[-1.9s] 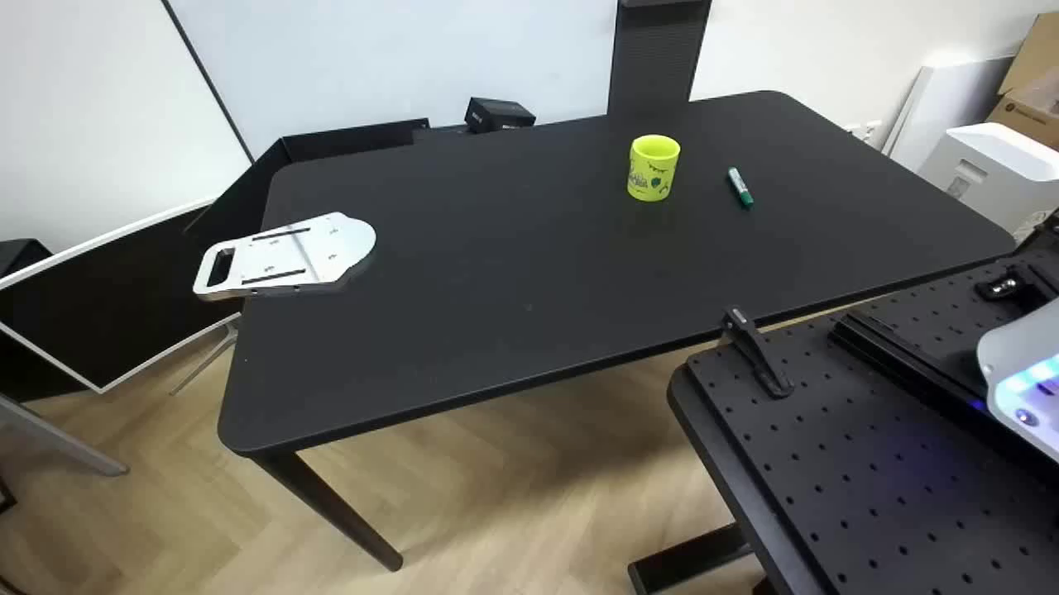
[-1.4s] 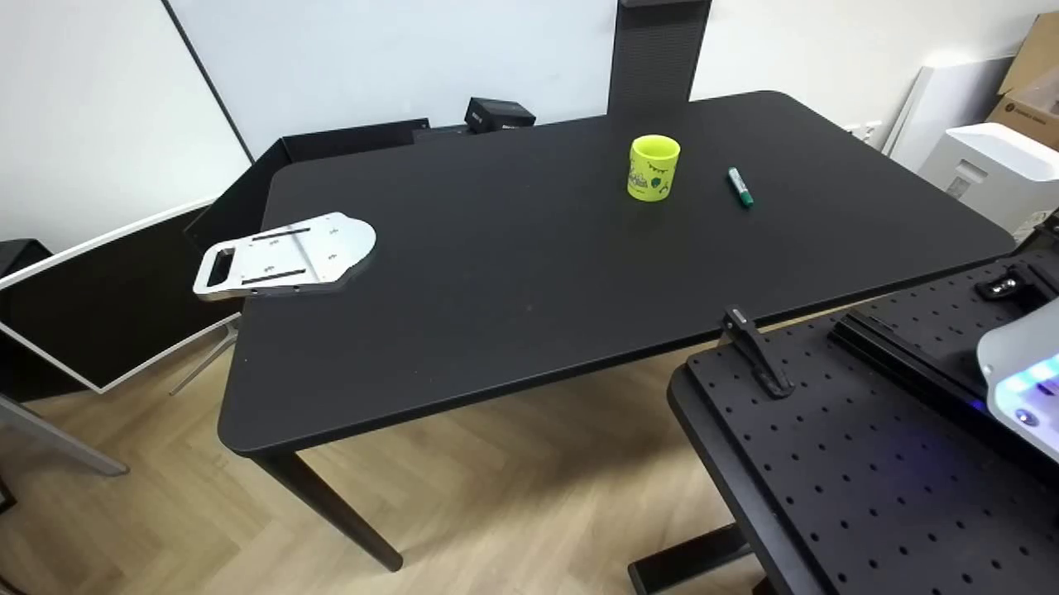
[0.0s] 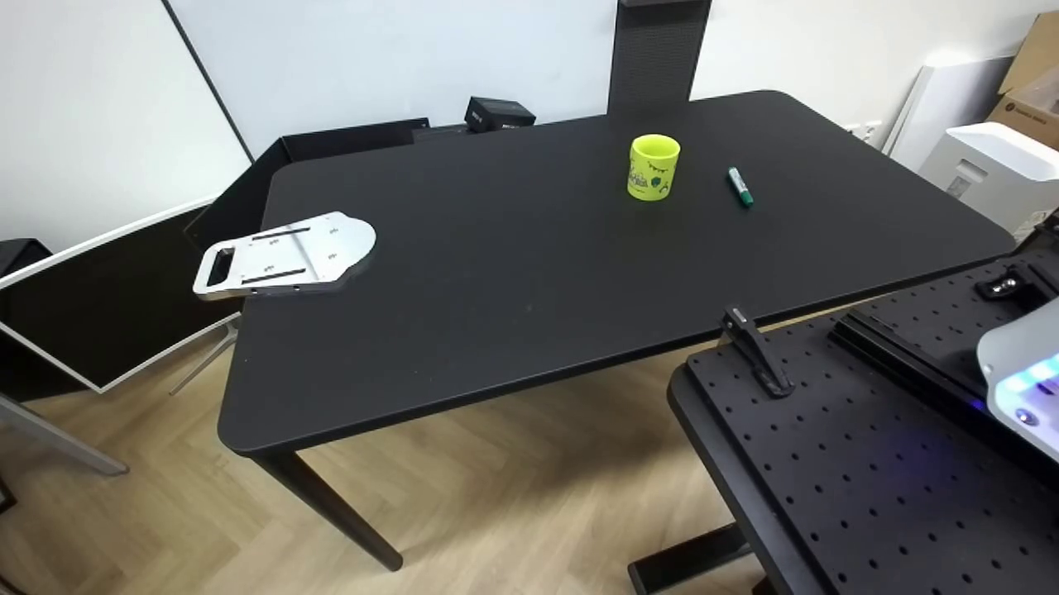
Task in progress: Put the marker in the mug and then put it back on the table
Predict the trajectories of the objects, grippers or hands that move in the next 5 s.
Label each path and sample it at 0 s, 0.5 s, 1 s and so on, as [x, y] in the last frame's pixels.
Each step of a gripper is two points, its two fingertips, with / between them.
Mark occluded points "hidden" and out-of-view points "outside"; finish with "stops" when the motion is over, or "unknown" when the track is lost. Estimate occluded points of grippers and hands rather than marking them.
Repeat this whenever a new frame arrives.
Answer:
gripper: outside outside [853, 3]/[796, 16] [826, 38]/[772, 45] [816, 49]/[763, 55] [817, 54]/[763, 59] [801, 93]/[751, 92] [793, 125]/[744, 124] [782, 140]/[735, 140] [781, 141]/[735, 140] [781, 153]/[735, 152]

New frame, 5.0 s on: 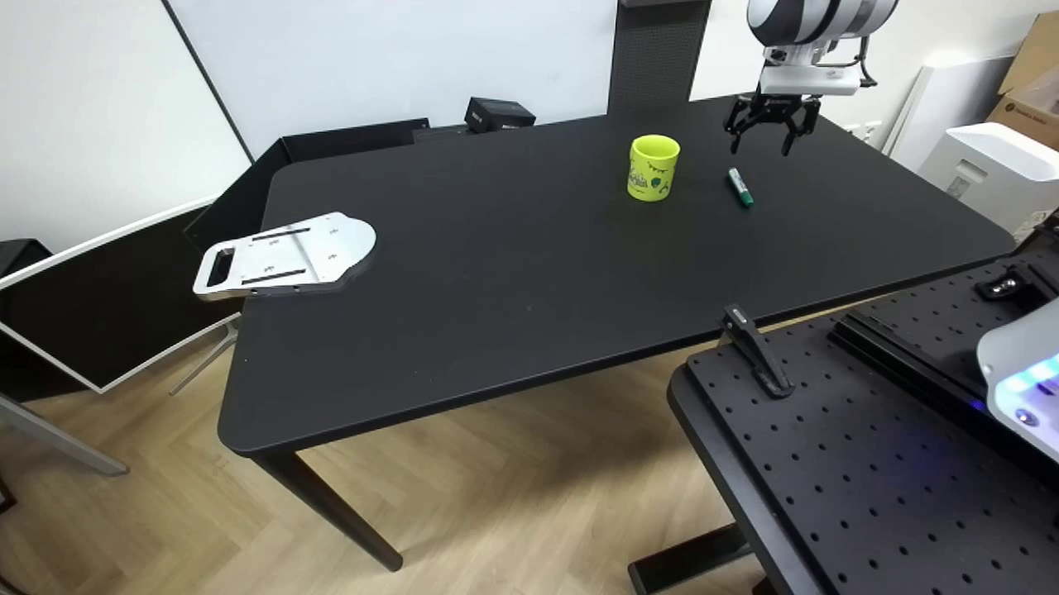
green and white marker: [740, 187] [740, 187] [740, 187] [742, 185] [749, 179] [743, 158] [721, 133] [698, 118] [676, 111] [653, 105] [651, 100]
gripper: [781, 153]/[735, 152] [774, 170]/[730, 168] [759, 184]/[724, 183] [745, 184]/[732, 183] [750, 181]/[738, 180] [747, 158]/[735, 158] [725, 132]/[713, 132] [699, 111]/[687, 111] [669, 109]/[657, 109] [655, 103]/[643, 103] [652, 91]/[640, 90]

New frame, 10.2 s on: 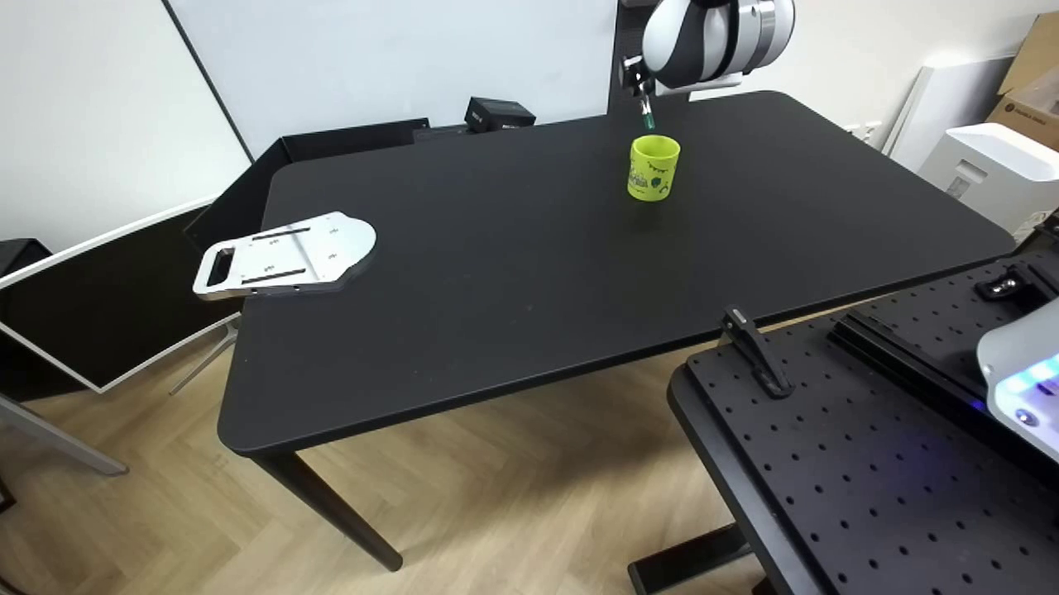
green and white marker: [645, 104] [644, 119] [642, 134] [645, 144] [649, 153] stops
gripper: [644, 91]/[632, 92] [641, 103]/[630, 105] [640, 118]/[629, 119] [640, 126]/[629, 127] [651, 124]/[620, 128] [655, 106]/[614, 112] [675, 102]/[634, 112] [694, 85]/[657, 106] [682, 63]/[652, 91] [667, 45]/[638, 73] [654, 38]/[626, 66]

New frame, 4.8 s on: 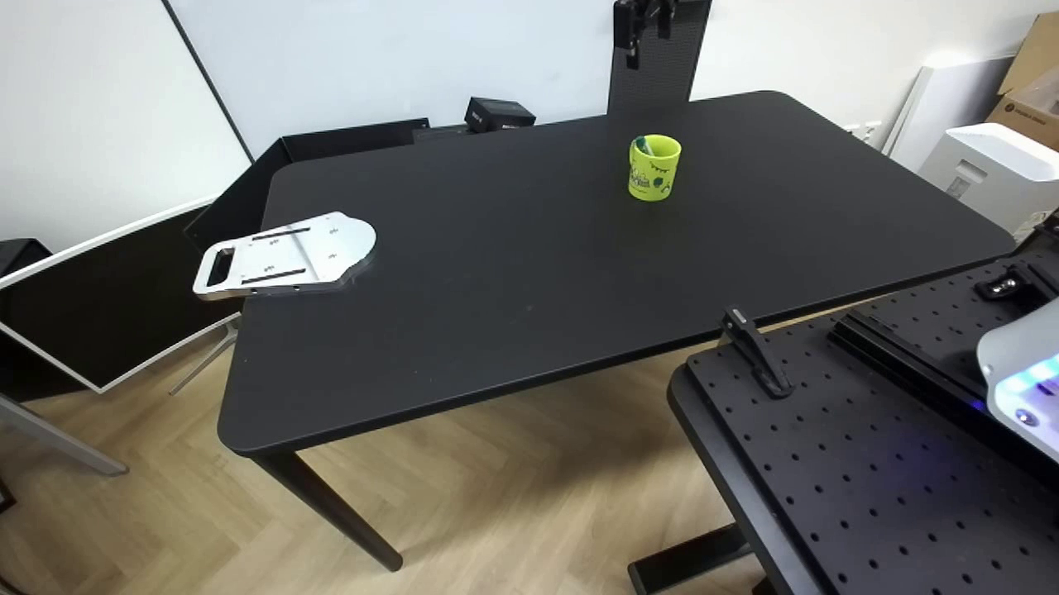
gripper: [662, 38]/[633, 66] [652, 40]/[624, 68] [651, 41]/[624, 69] [654, 53]/[627, 81] [654, 69]/[628, 96] [652, 85]/[631, 111] [649, 93]/[633, 117] [650, 100]/[636, 123] [645, 108]/[632, 131] [639, 115]/[626, 138] [637, 119]/[625, 142]

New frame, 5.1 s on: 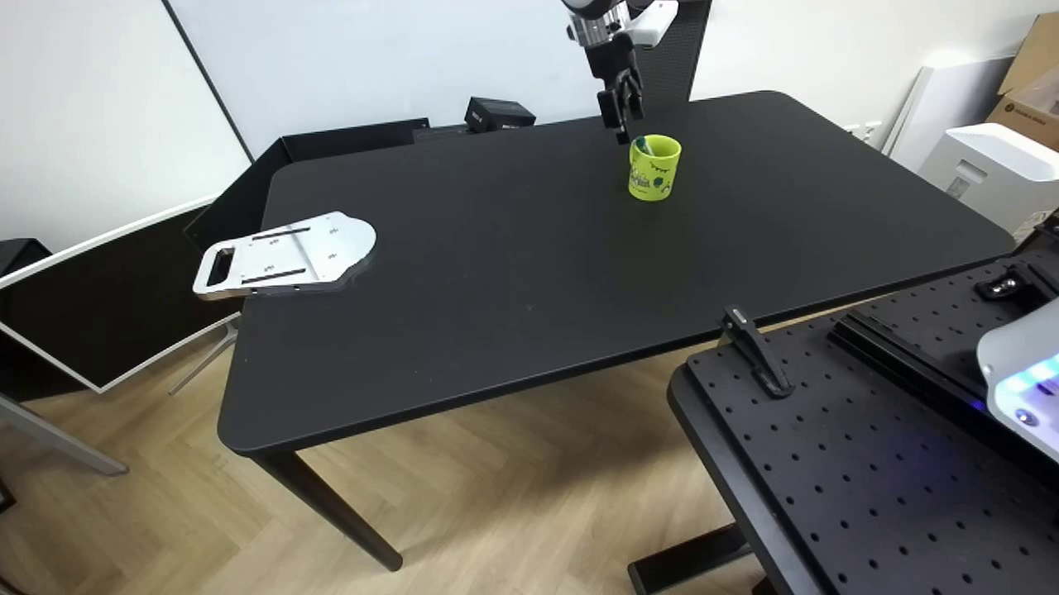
green and white marker: [649, 155] [649, 155] [649, 155] [649, 155] [649, 155] [649, 155] [649, 157] [650, 155] [646, 142] [640, 121] [635, 106]
gripper: [637, 119]/[625, 142] [638, 122]/[626, 145] [639, 124]/[627, 146] [639, 125]/[627, 148] [640, 126]/[628, 148] [640, 127]/[628, 149] [640, 138]/[634, 149] [639, 141]/[636, 146] [636, 119]/[632, 124] [629, 91]/[625, 96] [617, 81]/[613, 87]

